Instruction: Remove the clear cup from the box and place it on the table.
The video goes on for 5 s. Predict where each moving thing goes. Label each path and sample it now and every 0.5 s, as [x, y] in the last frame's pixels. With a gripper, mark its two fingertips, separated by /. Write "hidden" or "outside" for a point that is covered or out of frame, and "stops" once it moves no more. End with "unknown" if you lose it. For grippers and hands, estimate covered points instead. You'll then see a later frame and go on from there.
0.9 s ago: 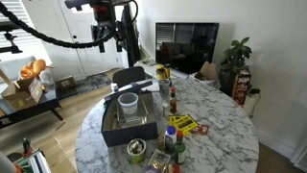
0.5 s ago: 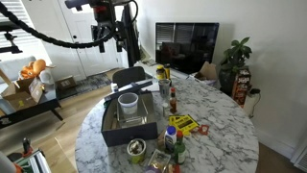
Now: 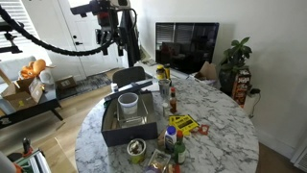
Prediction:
clear plastic cup: [129, 104] [129, 104] [129, 104] [129, 104] [129, 104] [129, 104] [129, 103] [129, 102] [128, 84] [138, 71] [168, 66]
gripper: [122, 57]/[107, 56] [127, 78]/[117, 73] [127, 88]/[117, 82] [131, 93]/[122, 86] [131, 102]/[122, 94] [135, 105]/[130, 100] [134, 107]/[133, 107] [134, 106]/[134, 105] [132, 88]/[132, 88] [135, 74]/[135, 73] [174, 62]/[173, 62]

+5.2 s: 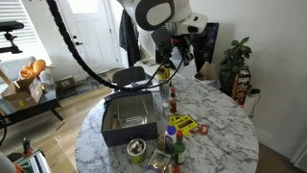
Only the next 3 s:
clear plastic cup: [184, 66] [190, 72] [193, 80] [196, 88] [199, 96] [203, 105] [203, 105]
gripper: [187, 66]/[187, 65] [193, 76]/[193, 76] [189, 95]/[189, 94] [193, 100]/[193, 99] [199, 102]/[199, 101] [204, 110]/[204, 109] [201, 110]/[202, 107]

